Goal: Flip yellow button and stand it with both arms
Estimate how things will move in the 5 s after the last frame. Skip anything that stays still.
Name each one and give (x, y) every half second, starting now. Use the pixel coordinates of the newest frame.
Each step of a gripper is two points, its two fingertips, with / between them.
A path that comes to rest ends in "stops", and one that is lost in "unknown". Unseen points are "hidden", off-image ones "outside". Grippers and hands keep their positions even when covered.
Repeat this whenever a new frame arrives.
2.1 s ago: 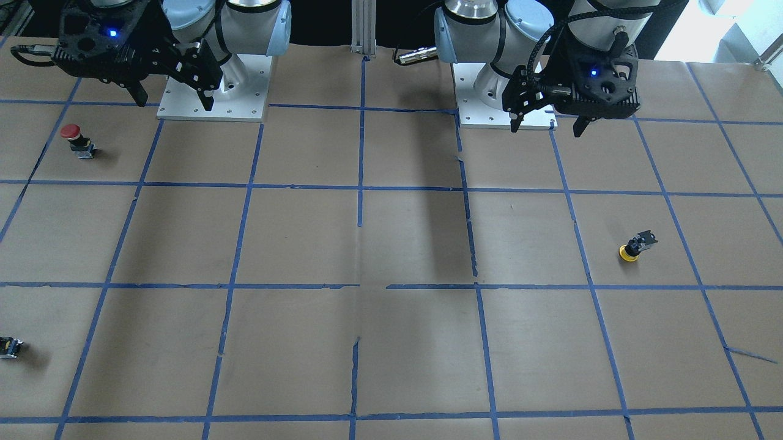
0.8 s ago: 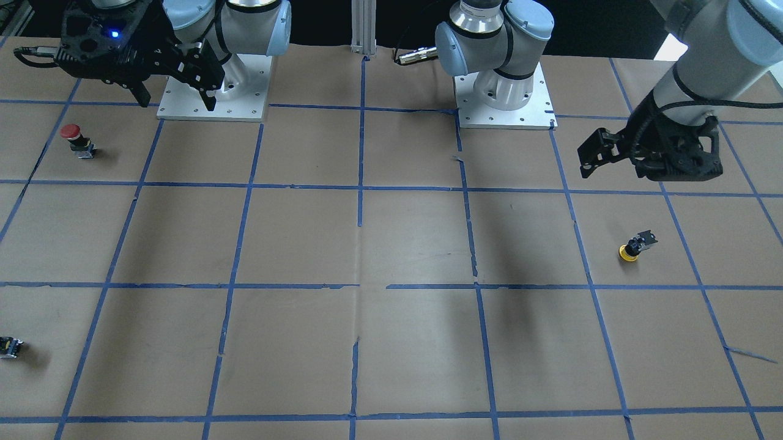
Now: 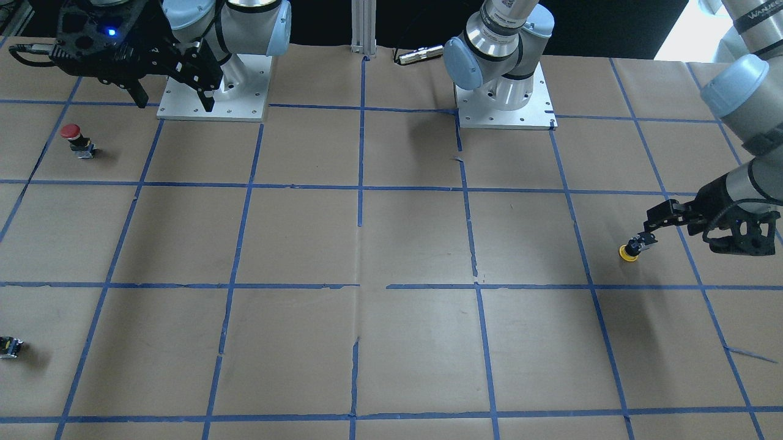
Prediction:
yellow push button: (636, 246) (636, 246) (636, 246) (636, 246) (636, 246) (636, 246) (637, 247) (640, 249) (643, 251) (561, 212) (461, 164)
robot's left gripper: (688, 231)/(646, 228) (668, 241)/(632, 239) (660, 242)/(625, 241) (660, 240)/(628, 240) (656, 242)/(626, 242) (656, 241)/(626, 241) (651, 239)/(622, 240) (648, 241)/(629, 242) (657, 247)/(640, 246) (596, 228)/(579, 222) (471, 175)/(458, 160)
robot's right gripper: (209, 109)/(148, 105) (211, 111)/(152, 106) (245, 118)/(199, 107) (271, 124)/(240, 107) (279, 122)/(252, 103) (278, 122)/(250, 103) (277, 122)/(250, 103) (277, 122)/(250, 103) (278, 122)/(251, 103) (277, 124)/(250, 105) (280, 119)/(261, 102)

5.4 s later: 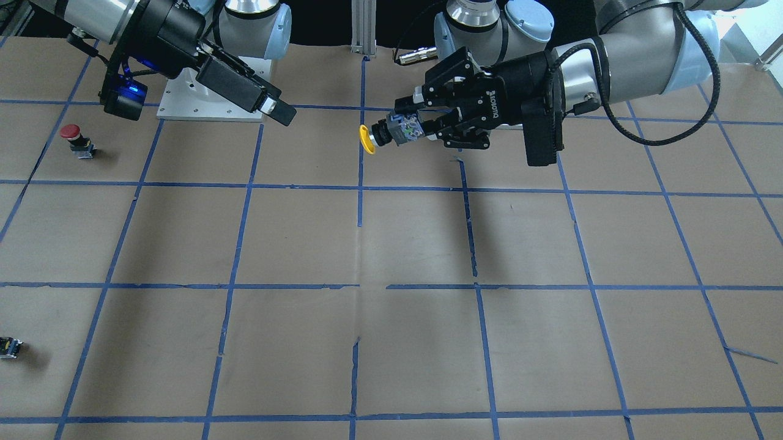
yellow push button: (391, 131) (345, 83) (338, 76) (336, 75) (335, 74) (334, 72) (330, 75) (299, 96) (245, 130) (192, 164) (142, 188)
robot's left gripper: (405, 131)/(395, 109) (355, 81)/(350, 53) (348, 77)/(344, 49) (348, 78)/(344, 50) (348, 77)/(343, 49) (347, 76)/(343, 48) (357, 86)/(349, 32) (363, 91)/(353, 33) (410, 138)/(379, 99) (495, 167)/(448, 152) (560, 172)/(504, 172)
robot's right gripper: (292, 116)/(280, 98) (304, 112)/(296, 89) (309, 98)/(305, 77) (313, 94)/(310, 74) (319, 93)/(316, 75) (324, 90)/(321, 80) (322, 92)/(320, 82) (277, 121)/(277, 111) (203, 159)/(201, 151) (169, 177)/(161, 168) (115, 202)/(104, 189)

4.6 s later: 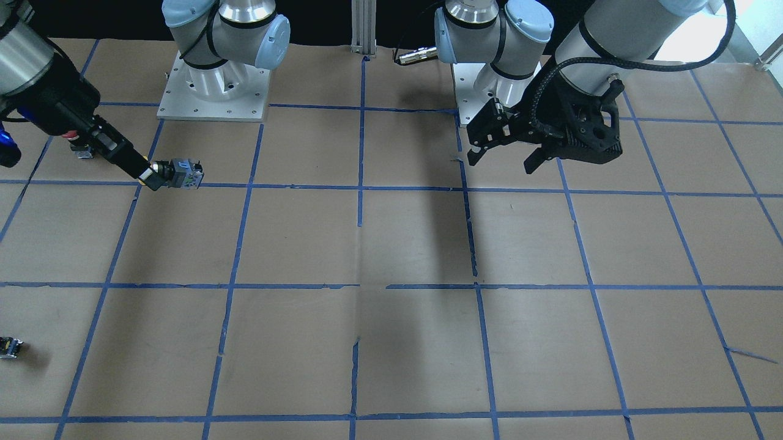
yellow push button: (176, 174) (128, 194) (79, 213) (39, 230) (37, 230) (37, 231) (38, 232) (40, 234) stops
robot's left gripper: (521, 169)/(470, 161) (562, 175)/(505, 178) (549, 176)/(491, 179) (576, 177)/(518, 183) stops
robot's right gripper: (159, 185)/(149, 175) (94, 209)/(83, 195) (38, 224)/(29, 206) (21, 240)/(14, 222) (18, 237)/(13, 219) (17, 239)/(15, 220) (20, 243)/(18, 224) (22, 243)/(19, 224) (25, 244)/(22, 225) (26, 248)/(21, 217) (23, 248)/(13, 206)

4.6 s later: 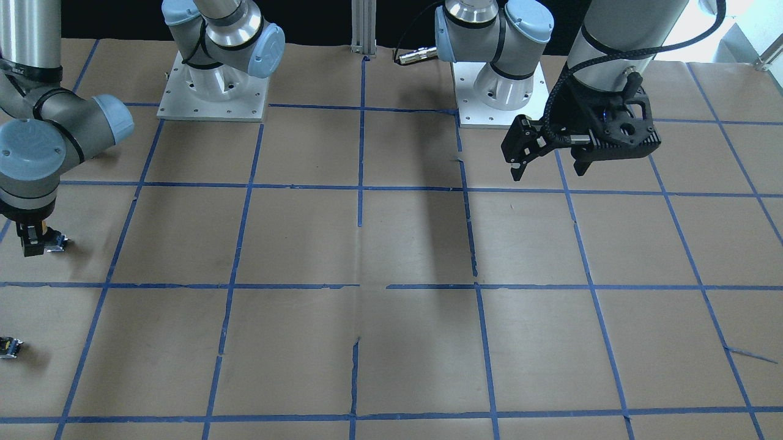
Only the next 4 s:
robot's right gripper: (28, 249)/(22, 212) (19, 250)/(7, 208) (49, 238)/(22, 196) (132, 177)/(91, 149) (199, 147)/(145, 133) (215, 145)/(158, 135) (219, 138)/(161, 132) stops

